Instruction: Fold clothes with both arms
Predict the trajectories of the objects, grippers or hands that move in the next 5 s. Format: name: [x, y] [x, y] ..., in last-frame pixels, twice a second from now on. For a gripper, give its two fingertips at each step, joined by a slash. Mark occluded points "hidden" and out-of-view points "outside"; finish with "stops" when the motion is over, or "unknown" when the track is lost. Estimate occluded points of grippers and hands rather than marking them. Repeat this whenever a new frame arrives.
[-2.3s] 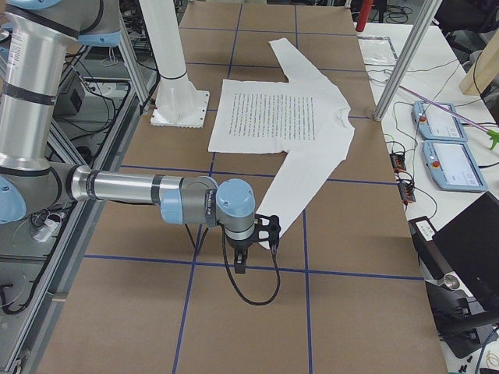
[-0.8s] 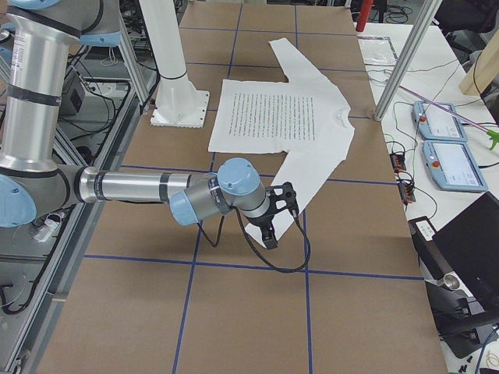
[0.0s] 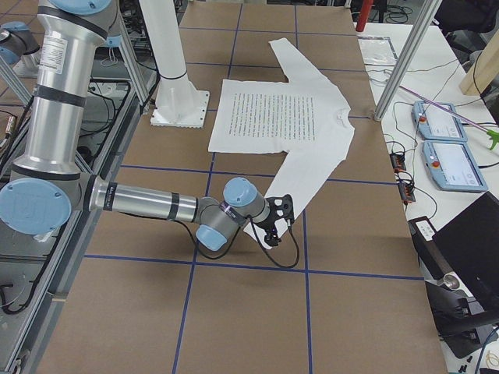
white long-sleeved shirt with printed text: [290, 129] [290, 129] [290, 129] [290, 129] [290, 129] [290, 129] [290, 126] [289, 123] [288, 119] [287, 115] [286, 114]
robot's right gripper: [278, 218]/[279, 240] [275, 227]/[276, 245] [270, 229]/[271, 247] [268, 233]/[269, 250] [268, 237]/[269, 248] [272, 235]/[272, 235] [282, 198]/[282, 198] [307, 138]/[307, 138] [325, 86]/[325, 86] [322, 65]/[322, 65] [309, 68]/[309, 68]

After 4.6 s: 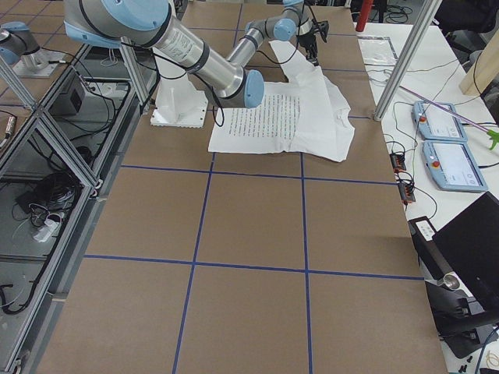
robot's left gripper: outside outside outside outside outside [288, 6]/[278, 12] [282, 27]/[272, 32] [277, 36]/[267, 41] [276, 38]/[267, 43] stops
robot's right gripper: [317, 66]/[317, 66] [309, 68]/[309, 68] [316, 61]/[314, 72] [325, 59]/[322, 71] [324, 75]/[325, 88] [312, 112]/[319, 129] [297, 149]/[306, 169] [293, 156]/[302, 176] stops

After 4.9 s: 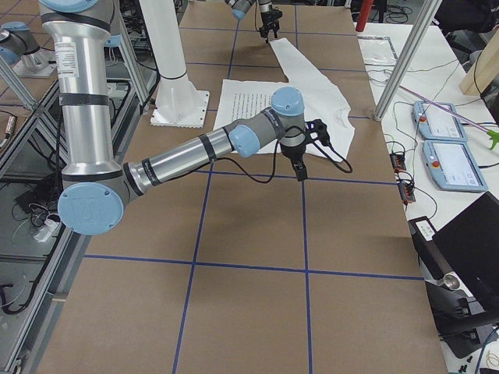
robot's left gripper: [275, 40]/[267, 44] [275, 41]/[268, 45] [272, 43]/[272, 44] [275, 41]/[275, 41] [292, 35]/[292, 35] [316, 37]/[316, 37] [323, 61]/[323, 61] [301, 92]/[301, 92] [291, 106]/[289, 108] [293, 85]/[286, 90] [309, 49]/[299, 55]
robot's right gripper: [292, 159]/[301, 179] [292, 159]/[300, 180] [292, 159]/[300, 180] [292, 159]/[300, 179] [292, 159]/[300, 179] [292, 159]/[300, 180] [292, 159]/[300, 180] [292, 160]/[300, 181] [292, 160]/[300, 181] [300, 133]/[306, 152] [301, 110]/[304, 125]

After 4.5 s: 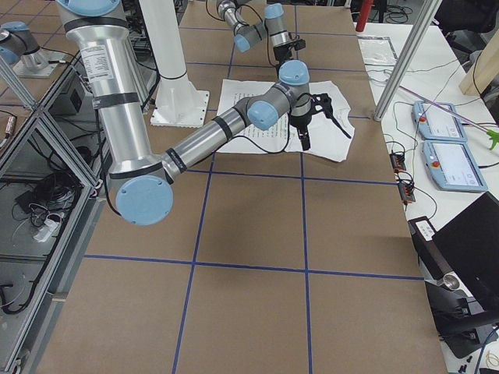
robot's left gripper: [293, 85]/[286, 89] [309, 49]/[300, 55] [315, 29]/[303, 36] [314, 27]/[302, 34] [312, 26]/[301, 33] [312, 26]/[301, 32] [312, 27]/[301, 33] [312, 27]/[300, 33] [311, 27]/[300, 33] [311, 27]/[300, 33] [300, 23]/[290, 29]
robot's right gripper: [300, 132]/[306, 151] [301, 110]/[304, 125] [300, 103]/[300, 115] [301, 108]/[301, 117] [299, 114]/[299, 121] [298, 116]/[298, 122] [299, 119]/[299, 120] [306, 122]/[306, 123] [309, 135]/[309, 135] [311, 124]/[315, 132] [297, 114]/[301, 127]

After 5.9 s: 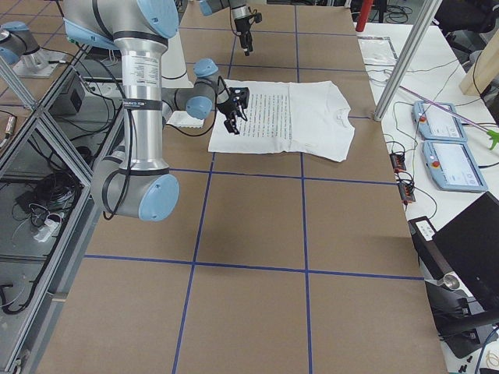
robot's left gripper: [252, 52]/[248, 56] [236, 72]/[234, 78] [232, 78]/[230, 84] [228, 80]/[226, 85] [226, 82]/[225, 86] [225, 82]/[224, 86] [225, 84]/[224, 85] [224, 80]/[224, 80] [223, 76]/[223, 77] stops
robot's right gripper: [241, 117]/[238, 134] [236, 119]/[234, 135] [236, 118]/[233, 135] [236, 118]/[233, 134] [236, 118]/[233, 134] [236, 118]/[233, 134] [236, 119]/[233, 135] [232, 119]/[229, 135] [224, 127]/[221, 141] [221, 134]/[217, 147] [218, 138]/[215, 149]

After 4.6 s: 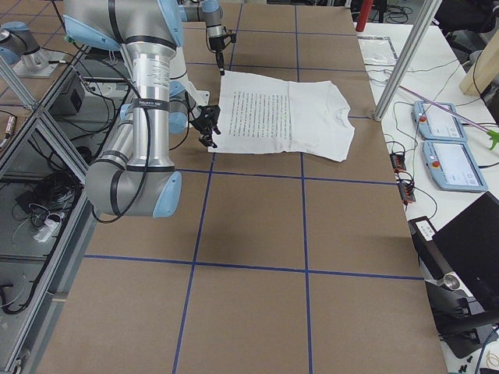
white long-sleeved shirt with printed text: [282, 117] [282, 117] [282, 117] [282, 117] [282, 117] [280, 115] [275, 111] [270, 107] [270, 106] [278, 109] [286, 112]
robot's left gripper: [223, 76]/[223, 76] [223, 76]/[223, 76] [223, 76]/[223, 76] [223, 76]/[223, 76] [223, 76]/[223, 76] [223, 76]/[223, 76] [223, 75]/[223, 75] [218, 58]/[218, 58] [219, 36]/[219, 36] [250, 38]/[250, 38] [285, 45]/[285, 46]
robot's right gripper: [219, 135]/[216, 147] [217, 139]/[215, 150] [217, 142]/[215, 152] [216, 144]/[214, 153] [215, 145]/[213, 152] [214, 146]/[213, 151] [213, 145]/[213, 146] [207, 119]/[207, 120] [215, 100]/[215, 101] [252, 94]/[252, 94] [290, 103]/[290, 103]

